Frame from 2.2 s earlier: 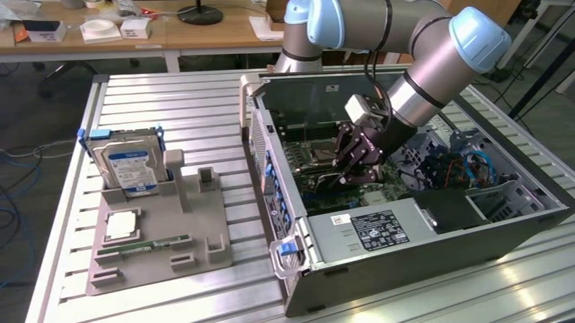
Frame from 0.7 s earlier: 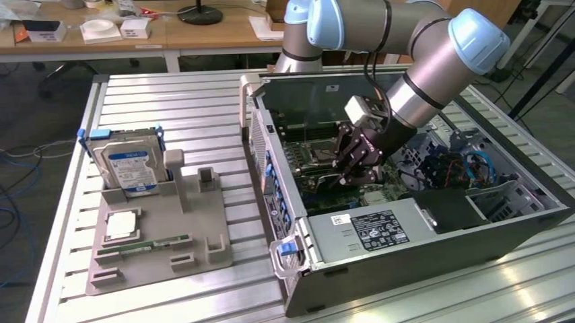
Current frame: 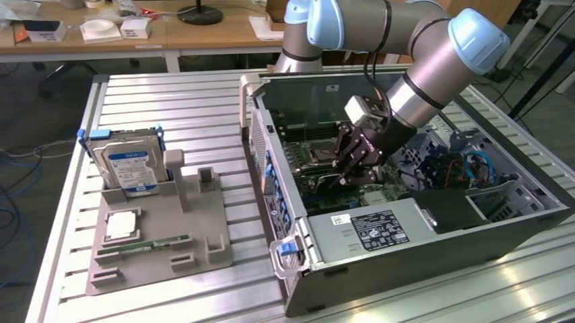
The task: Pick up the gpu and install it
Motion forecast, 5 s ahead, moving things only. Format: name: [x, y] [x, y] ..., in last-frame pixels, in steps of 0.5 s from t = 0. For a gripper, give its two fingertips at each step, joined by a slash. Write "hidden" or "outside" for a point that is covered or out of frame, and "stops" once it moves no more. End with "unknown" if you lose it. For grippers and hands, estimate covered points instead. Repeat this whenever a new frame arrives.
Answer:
gripper: [330, 181]/[333, 188] [330, 181]/[333, 188] [330, 181]/[333, 188] [329, 177]/[335, 191] [329, 172]/[337, 190] [332, 164]/[340, 183] [333, 161]/[340, 176] [335, 167]/[337, 171] stops

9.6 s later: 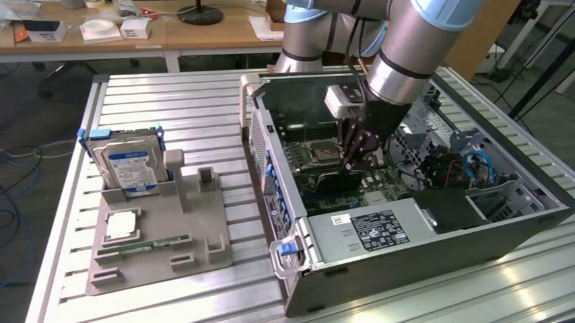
gripper: [342, 172]/[343, 173] [339, 174]/[339, 174] [336, 174]/[336, 174] [335, 173]/[335, 173] [335, 174]/[335, 175] [334, 172]/[335, 173] [328, 169]/[328, 169] [316, 171]/[317, 171] [304, 167]/[305, 167] [292, 164]/[292, 164] [287, 164]/[287, 165]

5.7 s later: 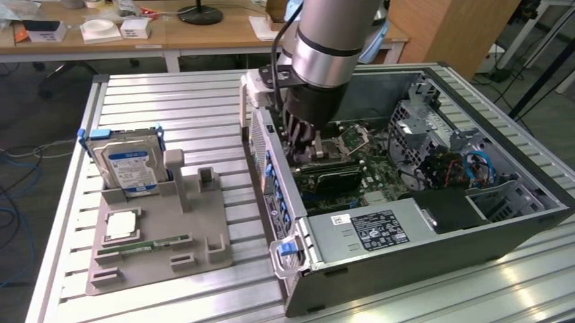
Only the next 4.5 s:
gripper: [292, 164]/[293, 164] [290, 167]/[290, 167] [289, 167]/[289, 167] [290, 165]/[290, 165] [288, 165]/[288, 165] [287, 166]/[287, 167] [288, 166]/[288, 166] [290, 161]/[291, 161] [297, 160]/[297, 160] [309, 157]/[310, 158]

